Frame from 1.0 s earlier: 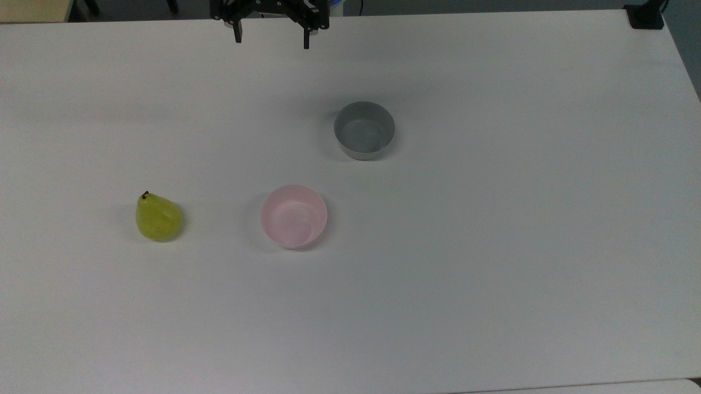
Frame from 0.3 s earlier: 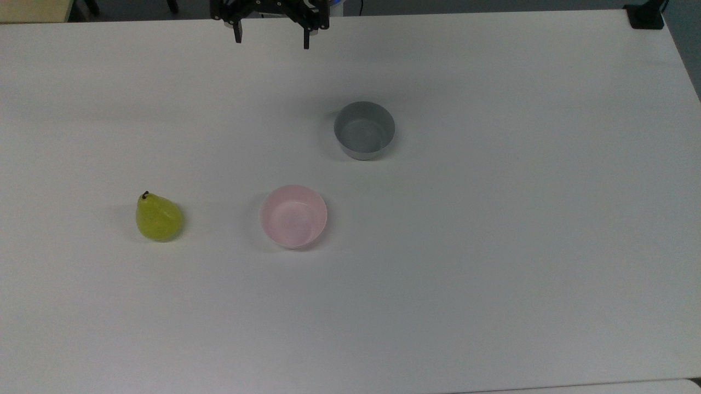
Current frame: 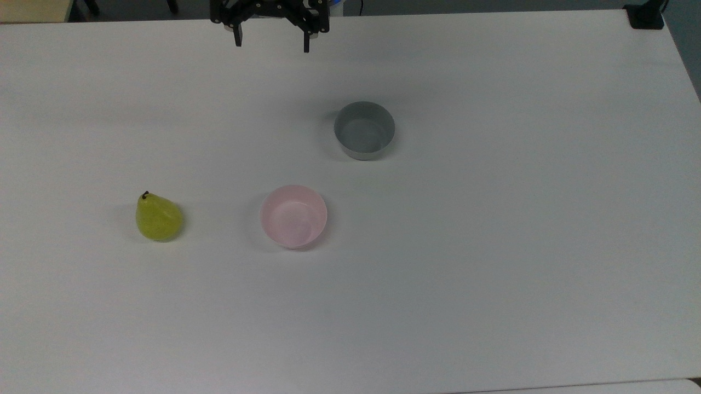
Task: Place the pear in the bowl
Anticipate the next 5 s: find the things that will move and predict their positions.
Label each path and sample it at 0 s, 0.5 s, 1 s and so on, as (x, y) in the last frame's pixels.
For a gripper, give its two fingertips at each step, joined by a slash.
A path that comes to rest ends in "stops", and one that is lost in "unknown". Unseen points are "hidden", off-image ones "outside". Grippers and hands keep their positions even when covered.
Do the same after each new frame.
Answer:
green pear: (159, 218) (159, 218) (159, 218) (159, 218) (159, 218) (158, 218) (156, 218) (154, 218) (150, 217) (152, 198) (243, 181)
gripper: (242, 41)/(303, 47) (198, 75)/(260, 81) (161, 121)/(222, 131) (140, 155)/(197, 166) (129, 186)/(182, 197) (132, 205)/(182, 214) (131, 207)/(180, 216) (134, 208)/(175, 216) (129, 208)/(171, 216) (125, 189)/(171, 197) (223, 175)/(270, 177)

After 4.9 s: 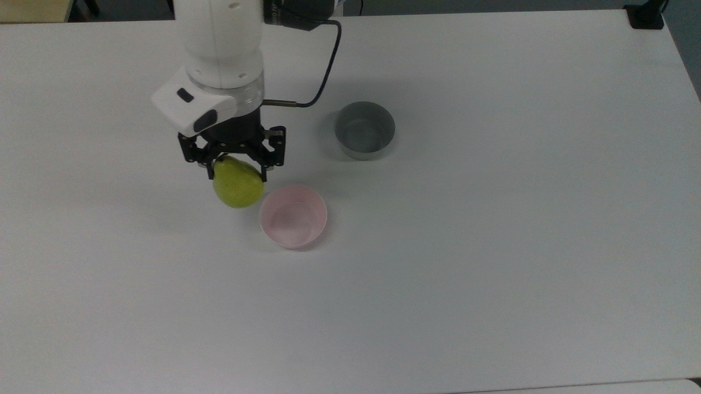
green pear: (238, 181) (282, 181) (285, 187) (288, 202) (289, 211) (290, 212) (296, 218) stops
gripper: (212, 175)/(259, 177) (259, 175)/(303, 177) (262, 180)/(305, 181) (267, 197)/(308, 197) (268, 206)/(309, 206) (268, 206)/(309, 206) (268, 205)/(315, 206) (267, 205)/(314, 206) (250, 167)/(306, 174) (254, 95)/(314, 104) (245, 41)/(307, 48)

